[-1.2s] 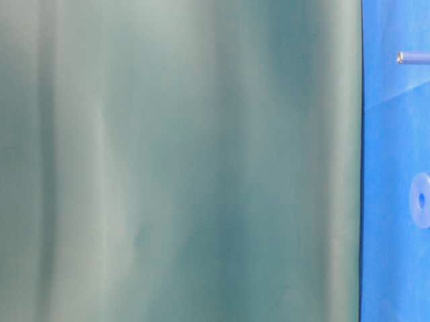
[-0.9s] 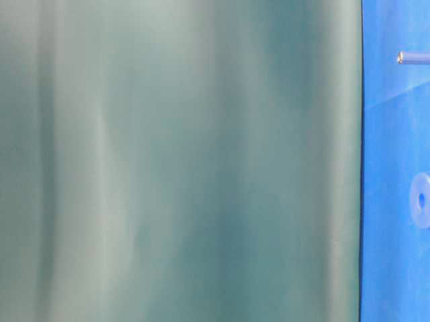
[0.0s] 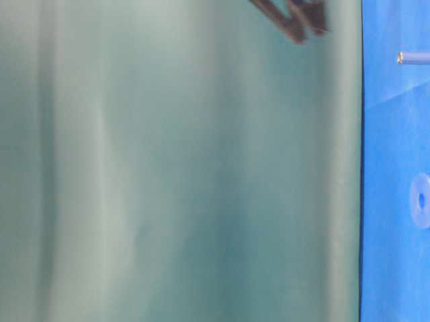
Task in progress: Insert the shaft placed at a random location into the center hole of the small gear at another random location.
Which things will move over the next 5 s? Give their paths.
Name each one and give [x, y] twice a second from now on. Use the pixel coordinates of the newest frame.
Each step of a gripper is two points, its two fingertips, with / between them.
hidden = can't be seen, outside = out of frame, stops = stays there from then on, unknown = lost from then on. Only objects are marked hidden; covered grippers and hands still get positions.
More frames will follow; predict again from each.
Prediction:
light blue shaft with metal tip: [422, 58] [422, 58] [422, 58] [419, 58] [399, 58] [374, 69] [372, 121] [369, 172] [378, 202] [401, 201] [418, 203]
black robot gripper: [321, 33]/[300, 42] [411, 64]/[383, 60] [415, 67]/[392, 64] [400, 66]/[392, 66] [378, 66]/[372, 66] [351, 78]/[346, 79] [348, 130]/[344, 131] [345, 181]/[341, 182] [354, 212]/[349, 214] [379, 213]/[375, 214] [404, 215]/[399, 216]

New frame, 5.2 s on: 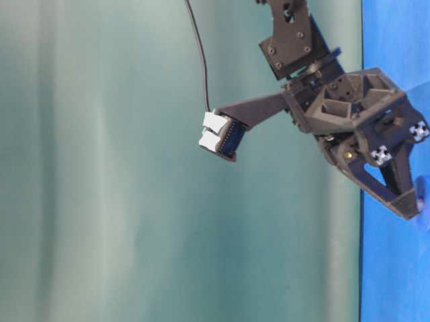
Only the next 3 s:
black robot gripper: [413, 216]/[408, 217] [417, 216]/[412, 218] [420, 216]/[414, 217] [377, 223]/[373, 221] [339, 225]/[335, 224] [328, 202]/[323, 203] [306, 137]/[295, 139]

